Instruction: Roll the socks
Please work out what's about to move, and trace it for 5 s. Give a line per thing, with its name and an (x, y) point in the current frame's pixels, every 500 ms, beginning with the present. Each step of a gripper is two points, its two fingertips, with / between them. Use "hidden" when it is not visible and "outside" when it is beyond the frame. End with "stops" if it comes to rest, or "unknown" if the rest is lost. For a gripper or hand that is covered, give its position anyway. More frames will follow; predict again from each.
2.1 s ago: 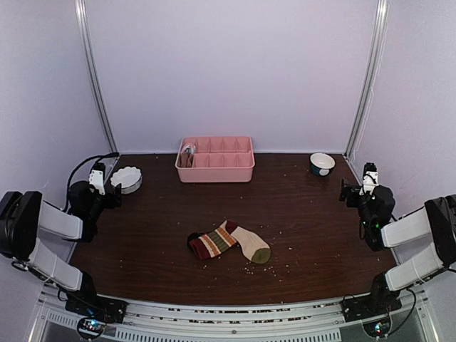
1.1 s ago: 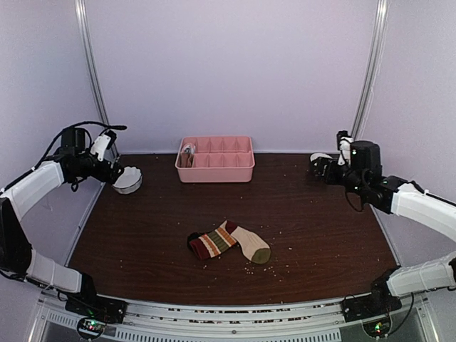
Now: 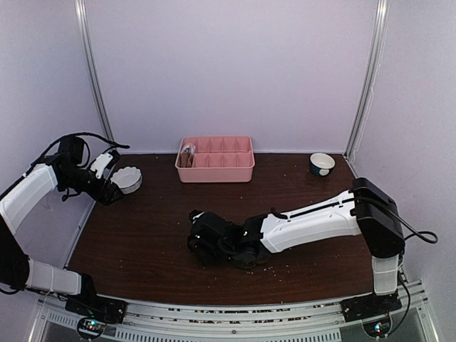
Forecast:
cream striped sock: (231, 242) (231, 242) (235, 238) (258, 225) (297, 208) (285, 224) (259, 242) (238, 248) (230, 251) (229, 246) (229, 240)
black argyle sock: hidden hidden (212, 239) (212, 238) (213, 235) (201, 217) (192, 203) stops
left gripper: (123, 194)/(108, 204) (124, 195)/(108, 205) (136, 203)/(117, 211) (163, 220)/(145, 224) (192, 233)/(184, 236) (181, 212)/(170, 217) (170, 204)/(153, 209) (183, 237)/(162, 235) (193, 258)/(171, 253) (191, 263)/(176, 260) (183, 264)/(172, 264)
right gripper: (190, 246)/(204, 264) (195, 253)/(203, 265) (213, 236)/(218, 242) (247, 199)/(252, 206) (292, 184)/(296, 195) (261, 216)/(265, 224) (234, 243)/(239, 248) (258, 236)/(262, 241) (268, 232)/(270, 237) (264, 224)/(267, 228) (258, 211)/(265, 216)

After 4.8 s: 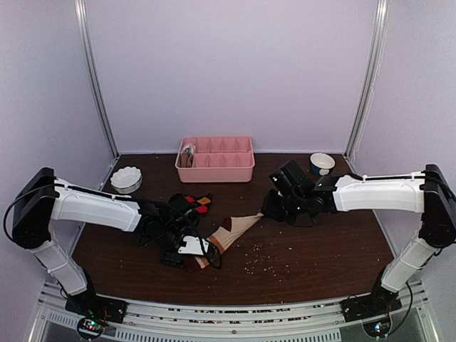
cream striped sock: (224, 238) (238, 244) (242, 246) (242, 246) (242, 246) (242, 246) (242, 246) (242, 244) (245, 240) (249, 236) (247, 237)
left gripper: (185, 266)/(178, 266) (178, 262)/(159, 260) (191, 247)/(167, 244) (211, 236)/(189, 234) (231, 225)/(211, 224) (234, 225)/(216, 224) (218, 236)/(198, 234) (213, 259)/(193, 257) (213, 266)/(200, 265) (204, 272)/(187, 269) (181, 230)/(158, 231)
right gripper: (261, 212)/(264, 215) (250, 208)/(266, 216) (262, 208)/(277, 218) (281, 213)/(290, 227) (300, 219)/(302, 236) (296, 222)/(299, 241) (278, 244)/(290, 257) (270, 239)/(283, 248) (268, 224)/(281, 233) (264, 202)/(276, 210) (264, 212)/(271, 219)

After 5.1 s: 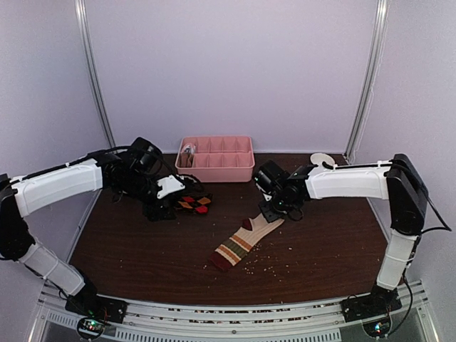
cream striped sock: (247, 237) (237, 235) (235, 232) stops
left gripper: (175, 218)/(150, 220) (163, 228)/(138, 231) (176, 249)/(151, 248) (196, 265)/(171, 260) (185, 254)/(159, 250) (176, 260)/(152, 254) (181, 268)/(155, 263) (198, 278)/(174, 272) (205, 276)/(186, 273) (206, 272)/(188, 269) (210, 269)/(192, 268)
right gripper: (264, 214)/(269, 222) (243, 212)/(248, 218) (246, 217)/(252, 228) (252, 240)/(262, 256) (226, 280)/(243, 293) (228, 279)/(244, 290) (222, 271)/(243, 284) (222, 271)/(237, 278) (223, 266)/(230, 273) (225, 263)/(230, 270) (226, 263)/(233, 272)

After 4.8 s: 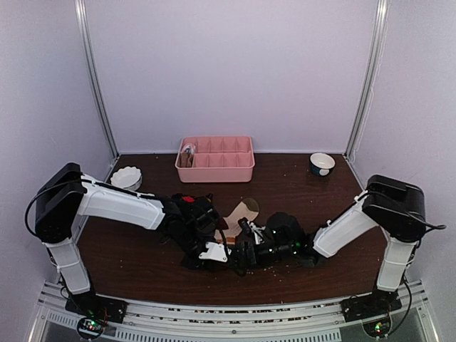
left gripper: (210, 269)/(190, 268) (210, 270)/(195, 269) (209, 270)/(200, 270) (209, 271)/(204, 271) (209, 271)/(204, 272) (206, 273)/(196, 271) (203, 274)/(186, 269) (201, 275)/(177, 267) (200, 270)/(179, 267) (204, 265)/(190, 262) (208, 263)/(199, 262)
right gripper: (227, 260)/(232, 268) (223, 268)/(236, 280) (220, 276)/(239, 293) (217, 283)/(242, 304) (219, 281)/(238, 301) (217, 276)/(234, 294) (215, 270)/(228, 284) (212, 265)/(223, 276) (214, 264)/(223, 274) (212, 264)/(221, 270) (215, 264)/(225, 271)

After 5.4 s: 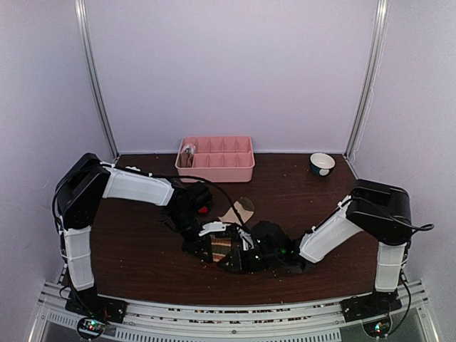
cream striped sock: (229, 229) (234, 227) (238, 232) (239, 235) stops
left gripper: (212, 261)/(207, 262) (221, 259)/(216, 260) (227, 265)/(223, 267) (229, 270)/(224, 271) (229, 270)/(224, 271) (228, 271)/(224, 272) stops
right gripper: (217, 264)/(229, 272) (239, 265)/(255, 276) (254, 264)/(273, 282) (248, 270)/(264, 292) (242, 275)/(254, 292) (239, 275)/(248, 285) (237, 275)/(245, 281) (236, 274)/(244, 280) (237, 275)/(244, 280) (236, 275)/(243, 279) (232, 275)/(240, 279)

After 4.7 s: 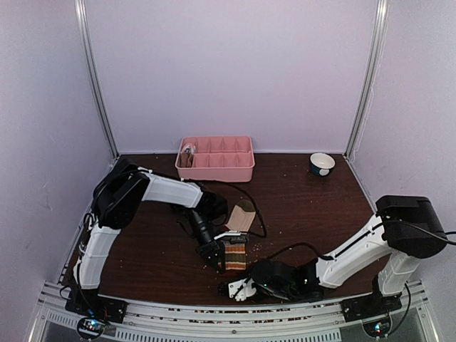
left gripper: (225, 271)/(221, 273) (224, 271)/(220, 272) (208, 253)/(191, 249) (209, 252)/(185, 249) (214, 269)/(196, 264) (221, 270)/(208, 267) (226, 268)/(219, 267) (229, 261)/(225, 262) (225, 268)/(221, 269) stops
right gripper: (236, 275)/(243, 279) (229, 274)/(238, 279) (240, 283)/(249, 294) (232, 279)/(255, 286) (233, 272)/(241, 275) (234, 272)/(241, 275) (235, 271)/(242, 274) (250, 266)/(263, 275) (276, 237)/(289, 257) (254, 280)/(271, 295) (229, 271)/(237, 278)

